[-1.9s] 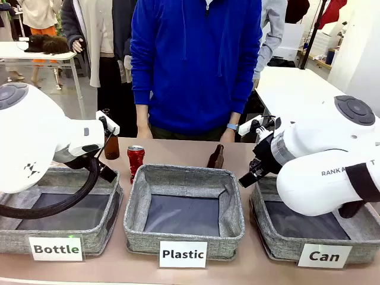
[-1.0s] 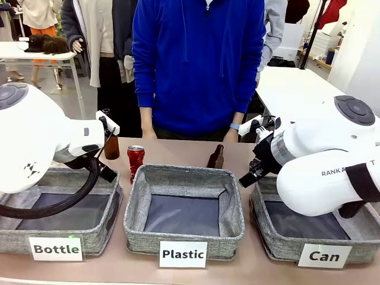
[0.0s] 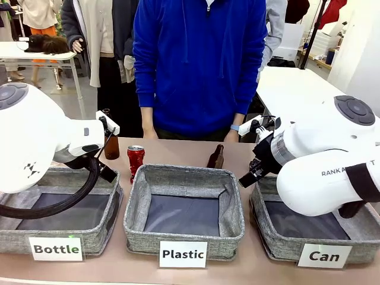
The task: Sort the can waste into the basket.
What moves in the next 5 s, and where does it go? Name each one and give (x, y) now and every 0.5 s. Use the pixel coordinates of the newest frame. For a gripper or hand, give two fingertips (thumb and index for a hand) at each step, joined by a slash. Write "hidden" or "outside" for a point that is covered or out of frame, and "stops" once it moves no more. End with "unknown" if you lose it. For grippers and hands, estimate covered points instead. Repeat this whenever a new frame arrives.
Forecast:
large clear plastic bottle: hidden hidden (309, 157) (309, 157) (309, 157) (309, 157) (309, 157) (309, 157) (305, 137) (255, 123) (213, 143)
hand on the right: (224, 144)/(229, 151) (223, 144)/(228, 151) (223, 144)/(228, 151) (223, 144)/(228, 151) (223, 144)/(227, 151) (221, 142)/(226, 147) (237, 122)/(236, 130) (297, 159)/(328, 157) (296, 131)/(328, 133) (251, 109)/(266, 135) (218, 127)/(231, 162)
robot's left gripper: (112, 180)/(91, 165) (112, 180)/(91, 165) (115, 168)/(92, 156) (13, 140)/(12, 145) outside outside outside stops
robot's right gripper: (261, 168)/(241, 182) (261, 168)/(241, 182) (265, 157)/(244, 169) (356, 153)/(348, 146) outside outside outside outside outside (361, 155)/(350, 157) outside

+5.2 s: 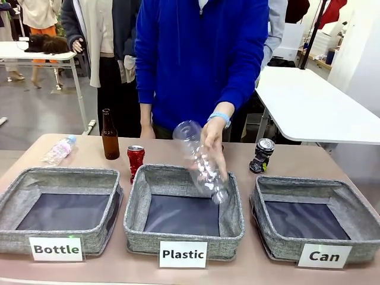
large clear plastic bottle: (199, 160) (187, 211) (186, 214) stops
brown glass bottle: (215, 163) (215, 163) (215, 163) (215, 163) (215, 163) (215, 163) (215, 163) (215, 163) (215, 163) (214, 161) (210, 149)
hand on the left: (154, 141)/(150, 147) (152, 140)/(147, 146) (151, 141)/(146, 147) (147, 141)/(142, 148) (141, 142)/(137, 148) (138, 142)/(133, 149) (140, 142)/(135, 149) (148, 142)/(143, 148) (154, 141)/(149, 148) stops
hand on the right: (208, 145)/(225, 179) (204, 167)/(224, 189) (212, 128)/(213, 136) (216, 119)/(212, 122) (213, 142)/(217, 148) (210, 142)/(214, 148) (210, 142)/(214, 149) (212, 140)/(215, 147) (209, 137)/(213, 144) (202, 162)/(216, 169) (202, 149)/(213, 161)
robot's right gripper: outside outside outside/(378, 170) (344, 159)/(331, 161) (339, 157)/(330, 163) (308, 153)/(307, 164) (290, 151)/(292, 162) (273, 153)/(277, 165) (271, 155)/(274, 166) (272, 156)/(275, 166) (313, 146)/(315, 156)

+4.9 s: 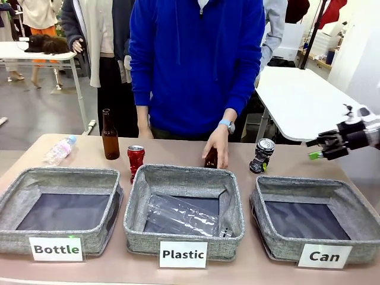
brown glass bottle: (213, 157) (200, 116) (189, 99) (156, 106) (108, 123) (94, 154) (80, 185) (66, 210) (55, 214) (48, 216) (48, 216)
hand on the left: (153, 141)/(148, 147) (159, 139)/(153, 143) (170, 109)/(178, 112) (150, 103)/(153, 110) (108, 118)/(92, 131) (95, 123)/(80, 134) (81, 128)/(68, 138) (79, 133)/(69, 142) (124, 139)/(117, 146) (140, 140)/(134, 147) (133, 141)/(128, 148)
hand on the right: (203, 157)/(219, 169) (199, 114)/(191, 132) (189, 100)/(182, 116) (196, 114)/(194, 125) (214, 141)/(218, 148) (214, 142)/(217, 149) (213, 143)/(217, 150) (212, 144)/(216, 151) (209, 143)/(214, 150) (207, 142)/(212, 148) (206, 141)/(210, 148)
robot's right gripper: (306, 146)/(308, 157) (315, 147)/(317, 157) (296, 146)/(298, 157) (279, 149)/(280, 161) (270, 160)/(274, 172) (266, 159)/(269, 172) (261, 158)/(264, 170) (257, 156)/(261, 167) (257, 155)/(261, 165) (255, 156)/(258, 163) (255, 158)/(257, 162)

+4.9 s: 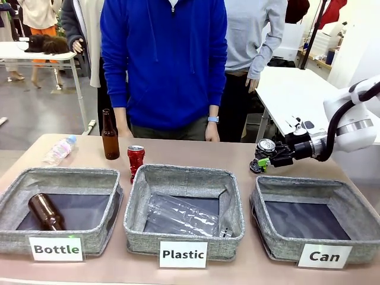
brown glass bottle: (110, 136) (110, 136) (110, 136) (110, 136) (110, 136) (113, 134) (126, 122) (140, 111) (145, 110) (111, 152) (77, 194)
crushed black can: (262, 156) (268, 148) (306, 129) (327, 161) (329, 181) (327, 195) (324, 202) (321, 210) (319, 216) stops
hand on the left: (134, 141)/(128, 148) (132, 142)/(127, 149) (134, 142)/(129, 149) (139, 141)/(134, 149) (122, 127)/(116, 134) (106, 112)/(100, 119) (117, 106)/(116, 117) (128, 101)/(132, 114) (133, 104)/(137, 119) (112, 143)/(102, 159) (91, 182)/(67, 198)
hand on the right: (206, 141)/(210, 147) (207, 143)/(211, 150) (210, 141)/(215, 146) (215, 140)/(219, 145) (227, 143)/(231, 149) (238, 147)/(242, 153) (233, 147)/(236, 153) (227, 147)/(231, 153) (223, 146)/(227, 153) stops
robot's right gripper: (255, 156)/(258, 163) (255, 154)/(256, 157) (291, 133)/(291, 133) (322, 178)/(322, 178) (318, 197)/(318, 197) (319, 195)/(323, 211) (319, 195)/(326, 212) (328, 189)/(335, 198) (337, 143)/(353, 124) (338, 134)/(358, 107) (335, 133)/(355, 105)

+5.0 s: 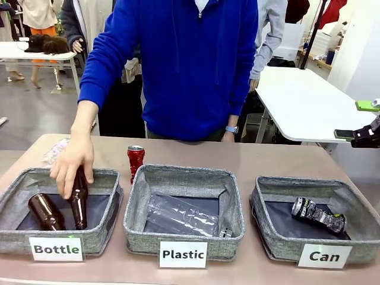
brown glass bottle: (77, 194) (75, 207) (72, 206) (68, 207) stops
small plastic bottle with blue cap: (59, 151) (59, 151) (59, 151) (59, 151) (59, 151) (59, 151) (59, 151) (59, 151) (59, 151) (66, 147) (104, 126)
hand on the left: (91, 182)/(67, 198) (83, 192)/(68, 208) (115, 135)/(112, 144) (137, 130)/(134, 137) (142, 142)/(137, 149) (143, 143)/(138, 149) (149, 140)/(144, 146) (160, 128)/(157, 135) (132, 131)/(124, 139) (76, 154)/(51, 156) (97, 120)/(93, 139)
robot's left gripper: outside outside outside outside outside outside outside (39, 199)/(34, 207) (49, 154)/(47, 165) (22, 122)/(12, 130) outside

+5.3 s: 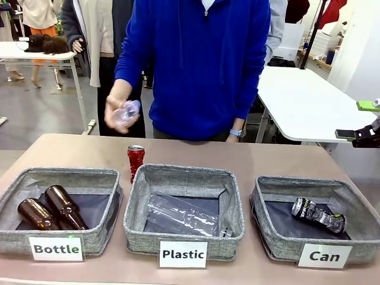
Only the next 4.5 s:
small plastic bottle with blue cap: (126, 113) (170, 123) (184, 171) (173, 186) (172, 190) (175, 193) (178, 197) stops
hand on the left: (110, 100)/(118, 129) (160, 120)/(163, 146) (183, 153)/(165, 171) (181, 136)/(160, 148) (169, 134)/(153, 144) (156, 138)/(146, 146) (144, 142)/(138, 148) (143, 142)/(138, 148) (143, 142)/(138, 148) (145, 138)/(140, 145)
hand on the right: (226, 147)/(230, 153) (225, 147)/(229, 153) (225, 146)/(229, 152) (224, 145)/(228, 152) (222, 145)/(226, 152) (219, 145)/(223, 151) (216, 144)/(220, 151) (217, 144)/(221, 151) (218, 144)/(222, 150) (224, 139)/(226, 145)
robot's left gripper: outside outside (28, 133)/(12, 146) (42, 133)/(25, 144) (40, 136)/(22, 148) (56, 128)/(39, 133) (94, 127)/(87, 113) (95, 153)/(100, 138) (98, 154)/(104, 139) (109, 157)/(115, 143)

